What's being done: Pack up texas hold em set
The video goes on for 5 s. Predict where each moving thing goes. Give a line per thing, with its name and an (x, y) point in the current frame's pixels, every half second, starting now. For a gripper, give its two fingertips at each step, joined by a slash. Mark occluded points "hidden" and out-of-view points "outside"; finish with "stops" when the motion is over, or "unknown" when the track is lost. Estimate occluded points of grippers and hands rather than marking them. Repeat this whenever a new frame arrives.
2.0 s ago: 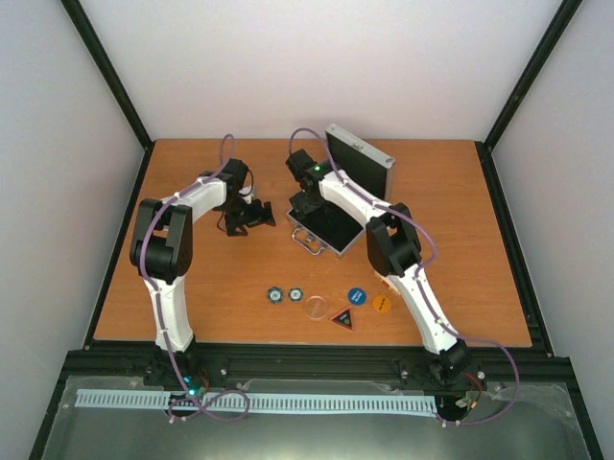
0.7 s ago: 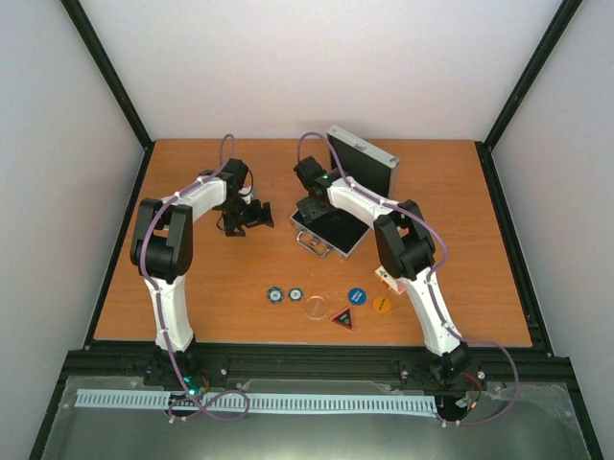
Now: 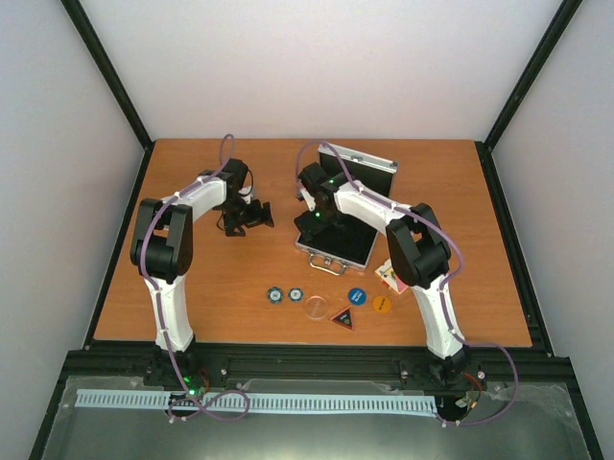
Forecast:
robot's left gripper: (244, 234)/(272, 225) (244, 234)/(272, 225) (244, 234)/(272, 225) (244, 234)/(272, 225) (244, 234)/(272, 225) (244, 234)/(272, 225) (244, 234)/(272, 225) (240, 232)/(269, 224) (219, 194)/(252, 188) (198, 199)/(234, 194) (194, 207)/(230, 202)
robot's right gripper: (304, 236)/(330, 221) (303, 234)/(331, 221) (313, 229)/(341, 216) (315, 233)/(343, 220) (317, 226)/(346, 216) (313, 229)/(341, 216) (306, 217)/(336, 204) (310, 214)/(340, 201) (301, 238)/(330, 221) (297, 279)/(321, 259) (275, 313)/(294, 287)

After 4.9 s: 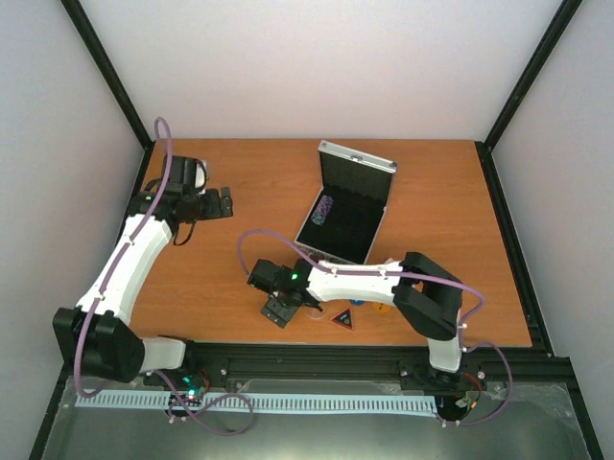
robot's right gripper: (275, 313)/(295, 287) (266, 305)/(284, 281) (268, 301)/(284, 279) (268, 302)/(283, 282) stops

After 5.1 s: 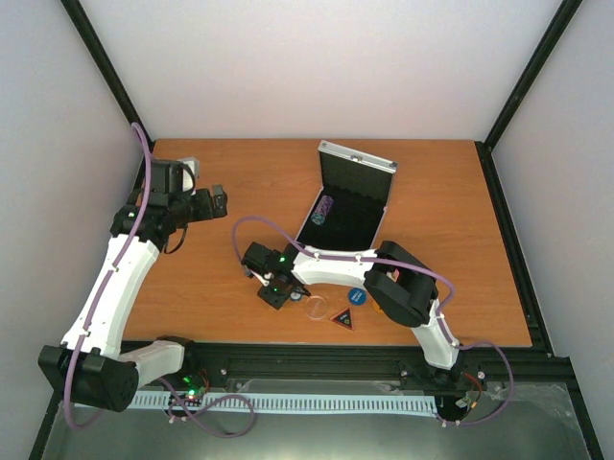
robot's left gripper: (188, 202)/(225, 196) (188, 202)/(225, 196) (188, 212)/(225, 206) (186, 220)/(223, 215) (186, 224)/(223, 218) (190, 234)/(225, 228) (212, 243)/(243, 236) (246, 238)/(266, 227) (270, 243)/(283, 233) (286, 243)/(296, 234) (294, 249)/(301, 242)
robot's right gripper: (271, 300)/(281, 288) (272, 298)/(280, 287) (278, 283)/(288, 273) (283, 266)/(294, 257) (290, 255)/(302, 247) (294, 244)/(306, 237) (293, 238)/(306, 231) (300, 252)/(311, 243) stops

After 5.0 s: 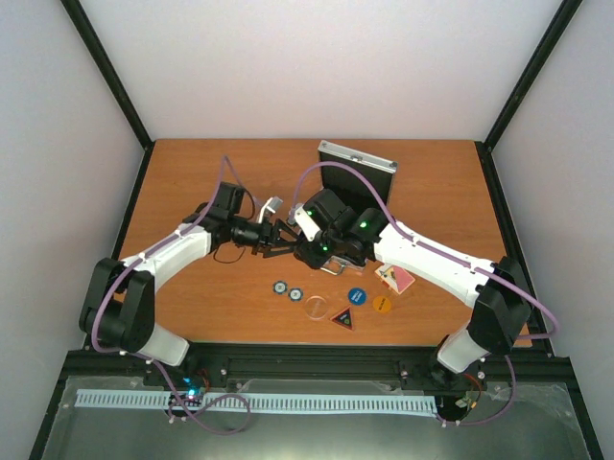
robot's left gripper: (296, 249)/(303, 242) (304, 250)/(309, 245) (303, 252)/(310, 247) (303, 252)/(310, 247) (305, 248)/(312, 243) (306, 252)/(311, 248) (307, 252)/(311, 248) (309, 257)/(313, 253) (318, 262)/(323, 258) (320, 261)/(322, 260) (322, 264)/(325, 263)
robot's right gripper: (297, 255)/(308, 245) (299, 258)/(309, 248) (300, 259)/(309, 249) (301, 260)/(310, 249) (301, 257)/(311, 247) (302, 256)/(312, 246) (303, 258)/(313, 247) (305, 262)/(314, 252) (311, 267)/(320, 256) stops

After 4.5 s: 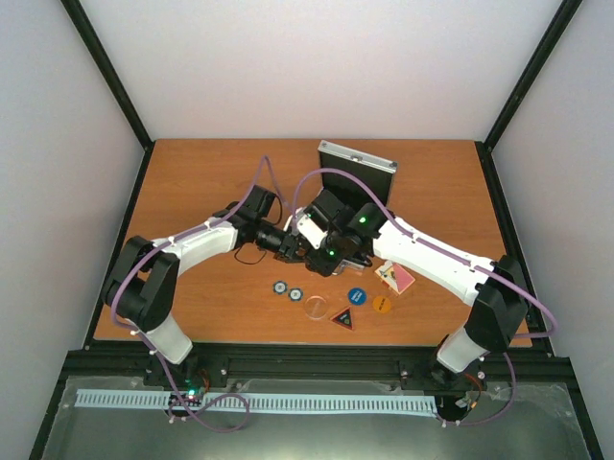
stack of blue poker chips: hidden hidden hidden hidden hidden hidden hidden hidden (289, 223) (284, 216) (280, 208)
robot's left gripper: (320, 261)/(322, 260) (322, 265)/(325, 263) (328, 269)/(329, 267) (321, 269)/(321, 268) (313, 257)/(312, 256) (312, 251)/(312, 250) (314, 243)/(314, 242) (312, 239)/(311, 238) (292, 224)/(292, 222) (281, 185)/(280, 184) (278, 176)/(279, 175)
robot's right gripper: (310, 265)/(319, 255) (312, 269)/(321, 258) (316, 270)/(326, 260) (311, 270)/(320, 261) (302, 260)/(311, 250) (291, 257)/(307, 239) (289, 250)/(312, 223) (301, 236)/(327, 209) (312, 218)/(343, 191) (314, 217)/(346, 191) (319, 218)/(351, 192)

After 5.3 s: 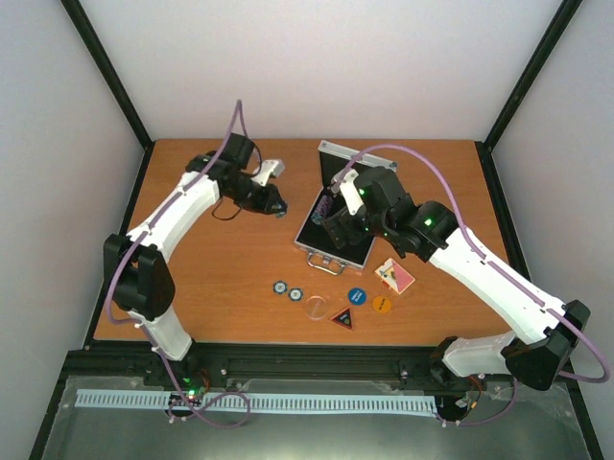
stack of blue poker chips: (280, 210) (285, 219) (299, 214) (309, 223) (314, 225) (316, 223) hidden hidden hidden (313, 219) (313, 219)
robot's left gripper: (280, 208)/(283, 208) (285, 221)/(287, 223) (305, 218)/(306, 221) (313, 225)/(314, 228) (317, 226)/(318, 229) (315, 227)/(315, 230) (316, 228)/(316, 231) (313, 225)/(313, 233) (312, 219)/(312, 231) (315, 206)/(315, 219) (315, 200)/(315, 214)
robot's right gripper: (325, 223)/(358, 199) (340, 221)/(375, 200) (358, 216)/(394, 200) (361, 219)/(397, 204) (363, 219)/(399, 205) stops

